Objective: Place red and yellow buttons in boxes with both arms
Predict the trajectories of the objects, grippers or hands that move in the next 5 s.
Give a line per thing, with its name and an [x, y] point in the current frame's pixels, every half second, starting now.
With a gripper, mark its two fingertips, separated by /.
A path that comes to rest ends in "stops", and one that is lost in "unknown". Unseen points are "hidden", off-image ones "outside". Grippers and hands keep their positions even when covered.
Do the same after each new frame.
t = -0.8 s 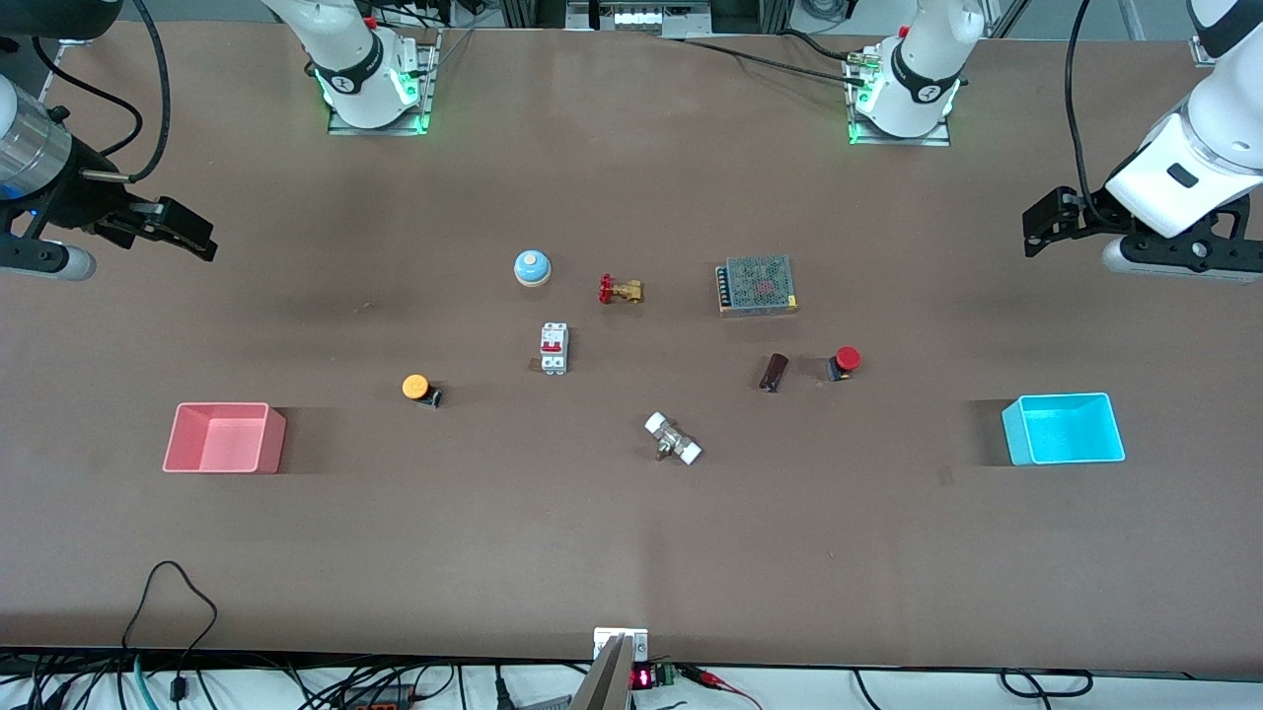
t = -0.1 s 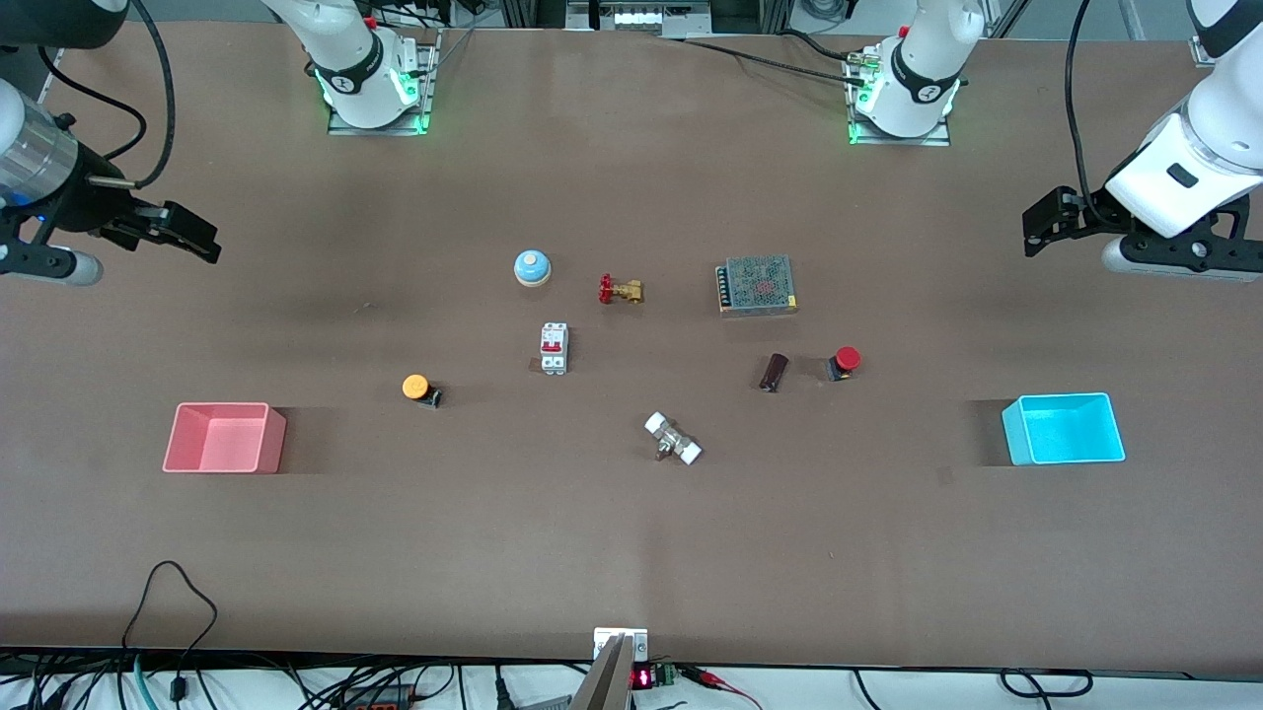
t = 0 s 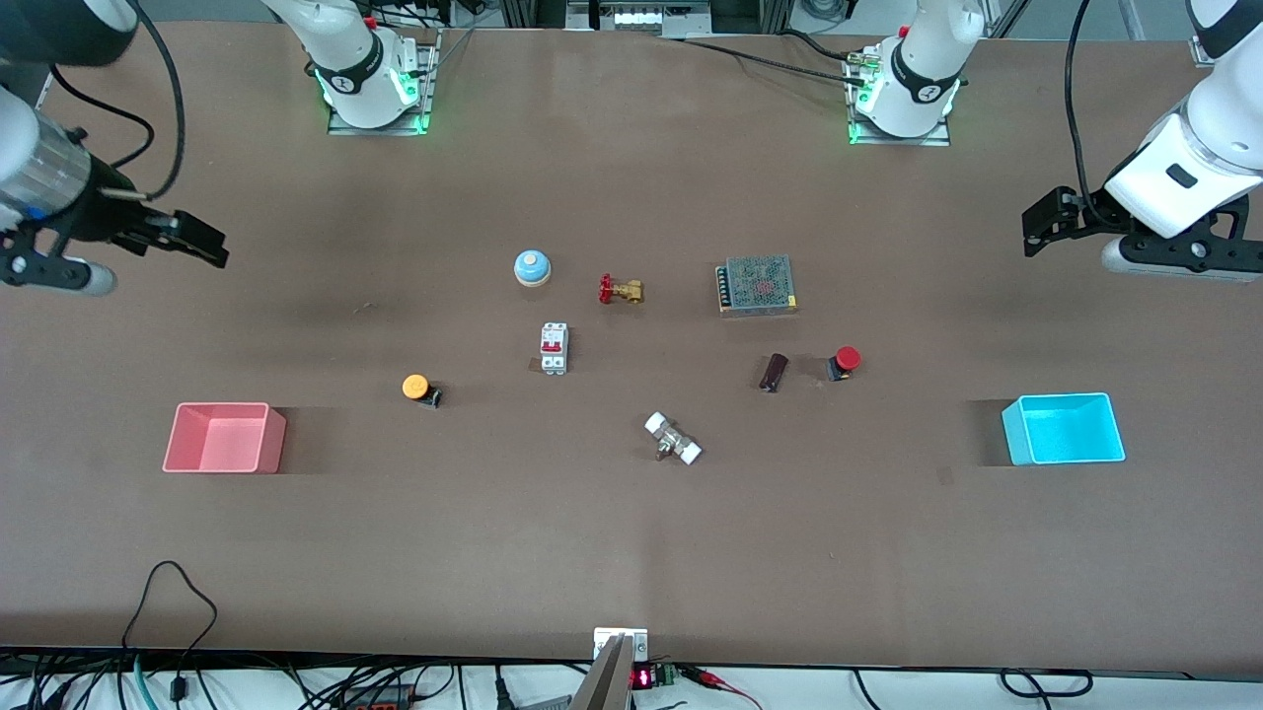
yellow push button: [420, 391] [420, 391] [420, 391] [420, 391] [420, 391] [420, 391] [386, 392] [314, 395] [243, 398] [212, 420] [198, 442]
red push button: [843, 363] [843, 363] [843, 363] [843, 363] [843, 363] [843, 363] [874, 366] [939, 372] [1003, 378] [1048, 403] [1077, 426]
robot's left gripper: [1029, 250]/[1110, 257] [978, 267]/[1055, 278] [906, 331]/[973, 332] [854, 377]/[911, 372] [829, 374]/[881, 369] [818, 372]/[866, 367] [825, 372]/[847, 370] [840, 374]/[861, 372] [970, 386]/[996, 387] [1073, 412]/[1099, 413] [1056, 431]/[1079, 432]
robot's right gripper: [148, 250]/[221, 261] [212, 303]/[277, 311] [292, 335]/[351, 342] [345, 364]/[400, 369] [371, 377]/[423, 384] [389, 383]/[440, 389] [403, 388]/[435, 391] [404, 392]/[426, 394] [255, 394]/[282, 395] [175, 417]/[202, 418] [200, 442]/[224, 443]

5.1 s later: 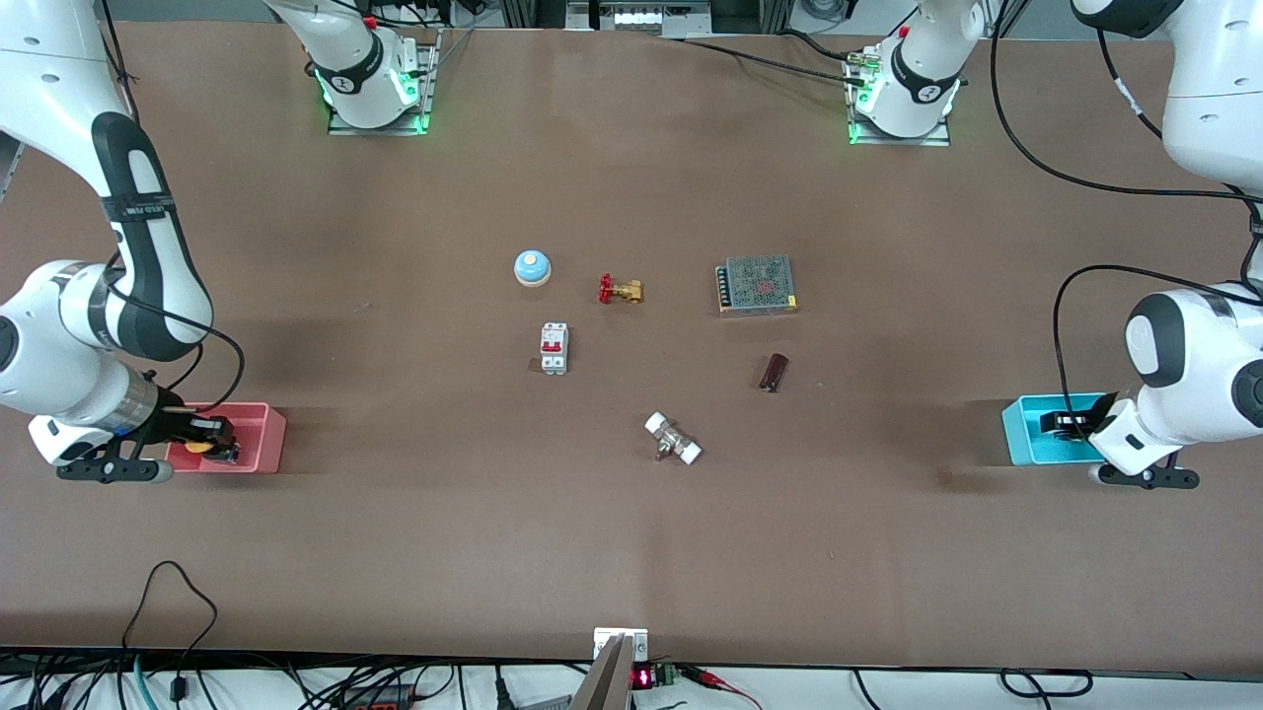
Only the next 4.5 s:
yellow push button: [203, 444] [219, 448] [227, 452] stops
robot's left gripper: [1053, 430]/[1076, 431] [1046, 431]/[1068, 432] [1036, 431]/[1076, 432] [1058, 412]/[1116, 415] [1082, 365]/[1152, 373] [1059, 295]/[1135, 311] [1048, 284]/[1128, 298] [1049, 252]/[1131, 261] [1044, 255]/[1124, 264] [1043, 262]/[1123, 271]
robot's right gripper: [205, 443]/[229, 443] [220, 445]/[243, 446] [219, 446]/[251, 446] [194, 442]/[249, 442] [112, 388]/[181, 386] [66, 289]/[148, 283] [99, 276]/[180, 269] stops

